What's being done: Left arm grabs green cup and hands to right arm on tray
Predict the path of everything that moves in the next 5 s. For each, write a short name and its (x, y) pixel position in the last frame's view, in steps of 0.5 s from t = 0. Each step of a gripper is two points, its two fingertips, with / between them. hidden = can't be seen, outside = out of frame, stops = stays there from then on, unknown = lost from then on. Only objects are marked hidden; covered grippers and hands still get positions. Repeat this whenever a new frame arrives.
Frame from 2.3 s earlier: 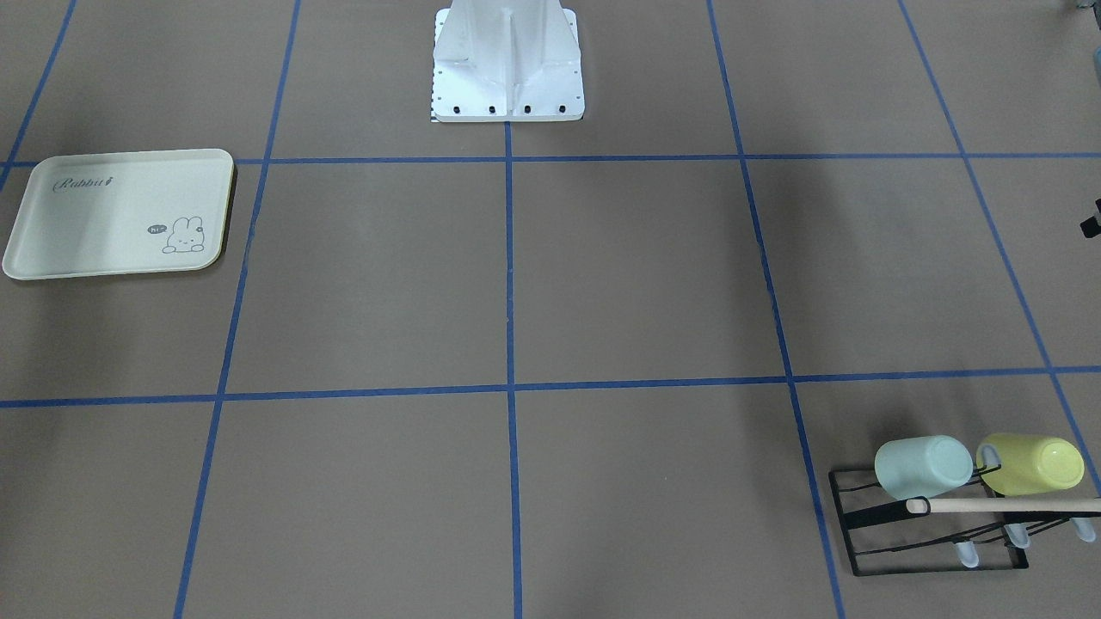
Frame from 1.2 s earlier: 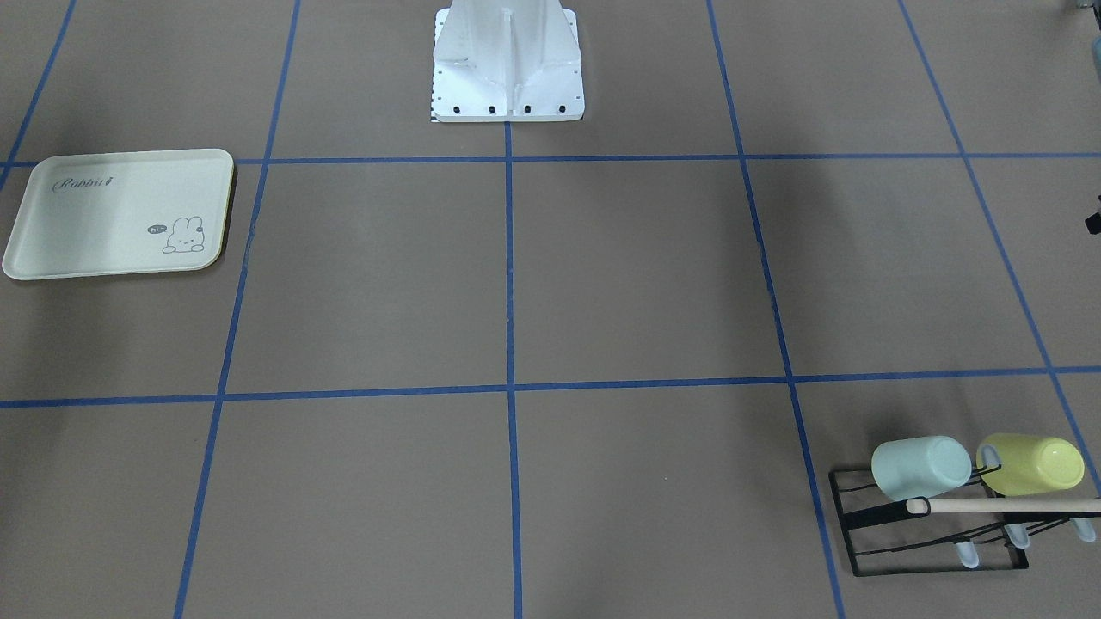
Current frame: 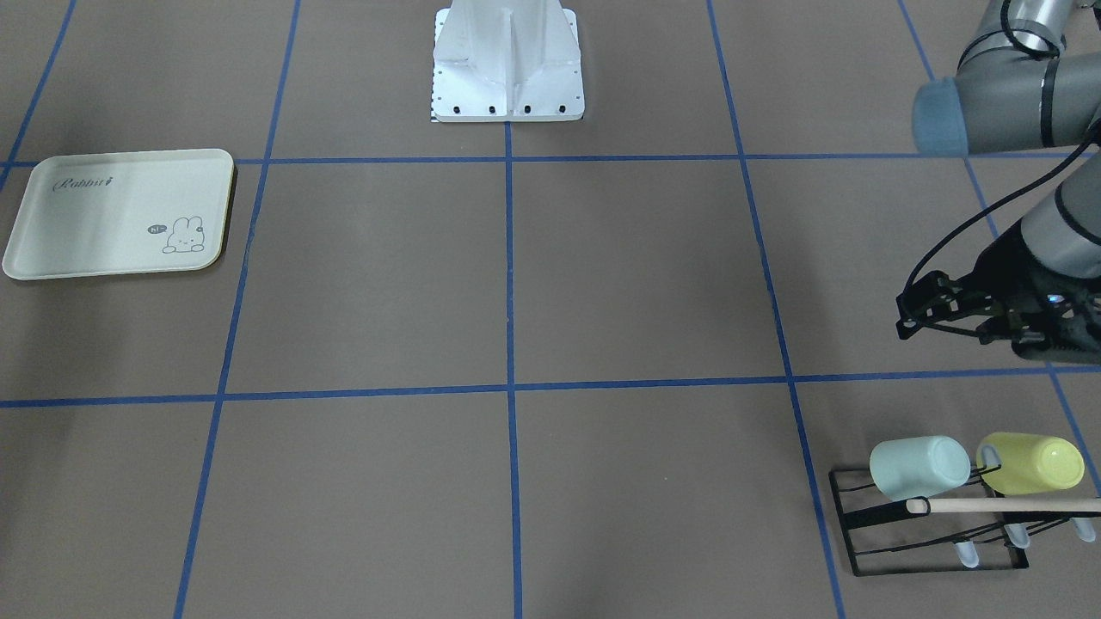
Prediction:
pale green cup: (920, 466) (920, 466) (920, 466) (922, 467) (923, 469) (923, 469) (923, 469) (924, 467) (929, 463) (934, 458) (846, 396)
robot's left gripper: (976, 339)/(902, 334) (972, 407)/(895, 406) (959, 430)/(884, 430) (954, 439)/(880, 441) (954, 449)/(880, 450) (960, 454)/(887, 456) (960, 464)/(893, 464) (967, 474)/(898, 473) (965, 478)/(909, 478) (977, 463)/(918, 462) (983, 404)/(921, 404)

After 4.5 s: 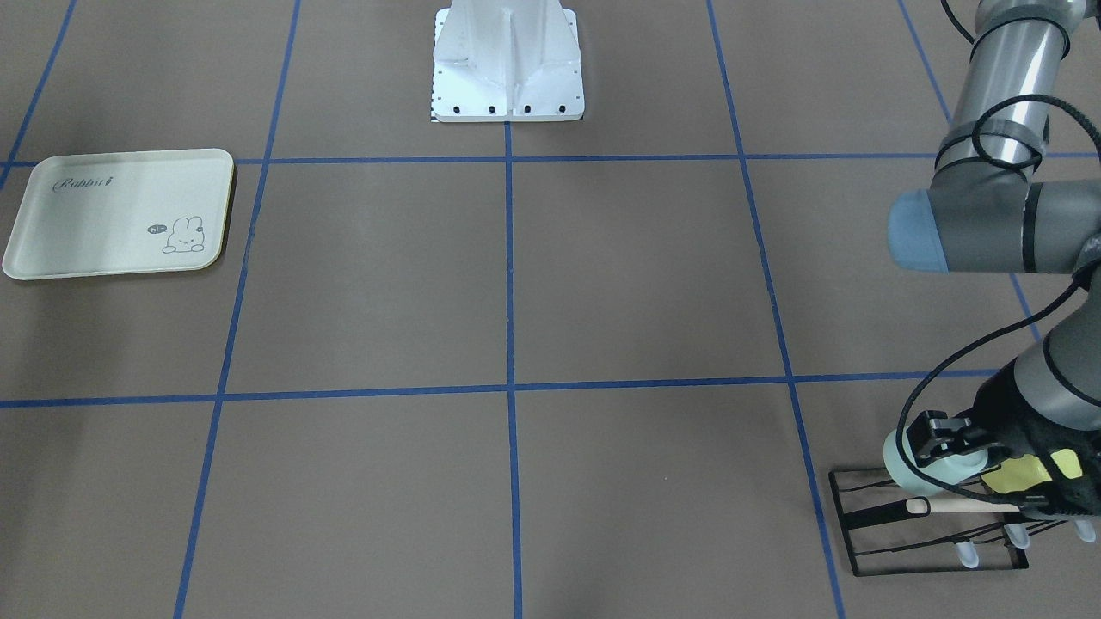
pale green cup: (934, 457) (839, 391) (744, 326) (649, 260) (576, 203) (503, 147) (494, 116) (482, 100) (459, 87) (436, 75) (422, 68)
robot's left gripper: (978, 459)/(919, 458) (982, 399)/(920, 399) (874, 311)/(820, 316) (687, 251)/(643, 257) (578, 203)/(540, 206) (528, 149)/(497, 143) (526, 123)/(508, 114) (508, 103)/(497, 94) (481, 89)/(470, 80) (464, 86)/(453, 77) (451, 91)/(439, 83)
robot's right gripper: outside outside outside (122, 300)/(56, 321) (249, 278)/(202, 302) (347, 201)/(318, 235) (380, 138)/(374, 179) (393, 112)/(398, 153) (400, 88)/(413, 132) (404, 71)/(418, 112) (406, 67)/(417, 98)

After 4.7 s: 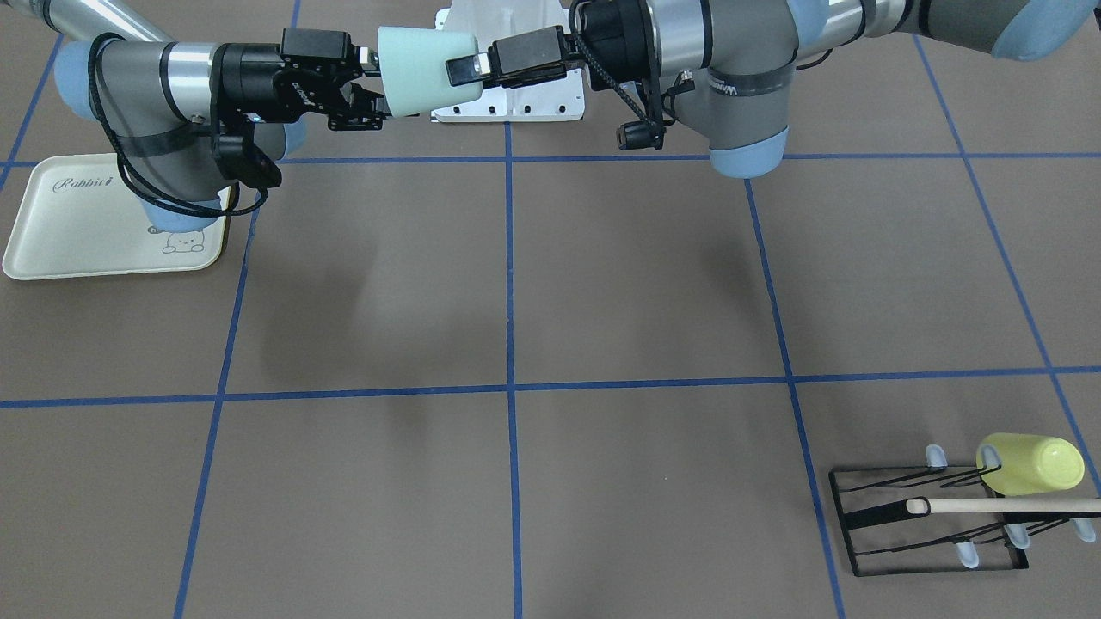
pale green cup: (428, 71) (419, 67) (409, 63) (403, 52) (367, 74) (329, 99) (265, 160) (165, 206) (92, 229) (71, 226) (86, 212)
robot's left gripper: (457, 86)/(446, 77) (447, 91)/(435, 83) (439, 86)/(427, 79) (438, 82)/(425, 75) (449, 80)/(433, 69) (474, 113)/(458, 100) (502, 152)/(479, 142) (508, 172)/(480, 167) stops
robot's right gripper: (404, 68)/(418, 106) (408, 69)/(417, 92) (405, 68)/(413, 88) (405, 73)/(406, 76) (395, 76)/(396, 79) (332, 115)/(333, 117) (260, 174)/(260, 175) (161, 219)/(160, 220) (65, 239)/(64, 239) (58, 210)/(56, 210) (83, 191)/(82, 191)

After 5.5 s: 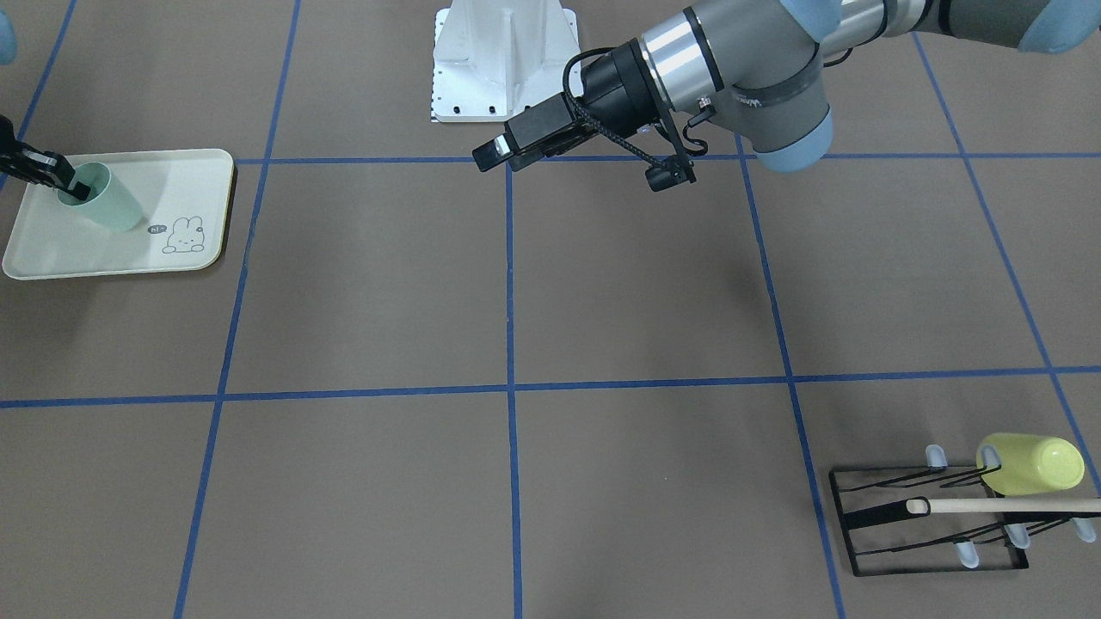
robot's left gripper: (506, 167)/(477, 164) (505, 167)/(475, 164) (506, 168)/(476, 165) (647, 218)/(624, 216) (920, 281)/(898, 276) outside/(1070, 306) outside outside outside/(1099, 177) outside/(1095, 177) outside/(1090, 164)
robot's right gripper: (85, 195)/(84, 195) (89, 195)/(78, 194) (82, 172)/(39, 169) (18, 185)/outside outside outside outside outside outside outside outside

